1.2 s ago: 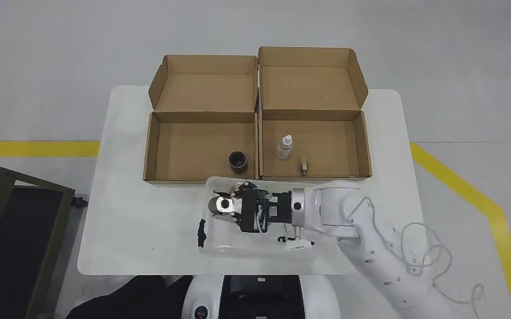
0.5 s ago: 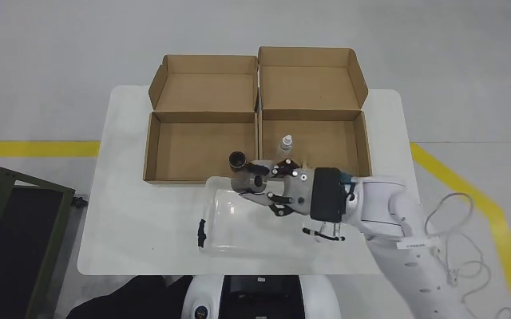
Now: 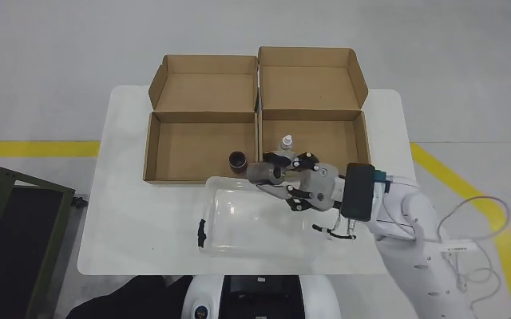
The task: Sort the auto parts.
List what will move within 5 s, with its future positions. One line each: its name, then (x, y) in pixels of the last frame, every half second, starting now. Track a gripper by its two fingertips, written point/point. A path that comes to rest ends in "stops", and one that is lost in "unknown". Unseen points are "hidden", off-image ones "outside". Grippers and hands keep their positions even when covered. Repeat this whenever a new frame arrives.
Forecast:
silver metal socket: (265, 173) (242, 179) (218, 185) hidden hidden hidden hidden hidden hidden hidden hidden
clear plastic tray: (259, 217) (259, 217) (259, 217) (259, 217) (259, 217) (263, 214) (267, 211) (273, 227) stops
robot's right gripper: (258, 182)/(264, 158) (237, 190)/(242, 167) (207, 195)/(211, 175) (198, 182)/(202, 165) (195, 170)/(199, 155) (199, 166)/(203, 153) (201, 165)/(205, 153) (199, 163)/(204, 148) (203, 166)/(208, 149) (192, 171)/(201, 139) (193, 187)/(207, 133)

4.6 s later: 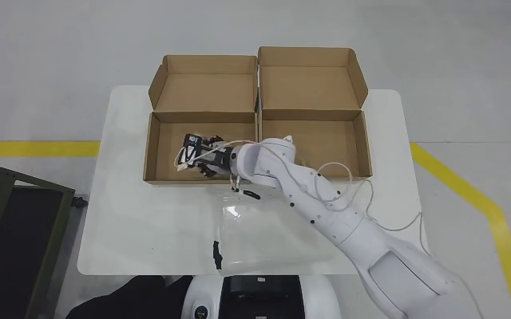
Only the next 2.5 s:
robot's right gripper: (189, 171)/(199, 136) (197, 193)/(212, 136) (229, 196)/(251, 139) (281, 181)/(313, 134) (325, 184)/(363, 147) (342, 186)/(383, 150)

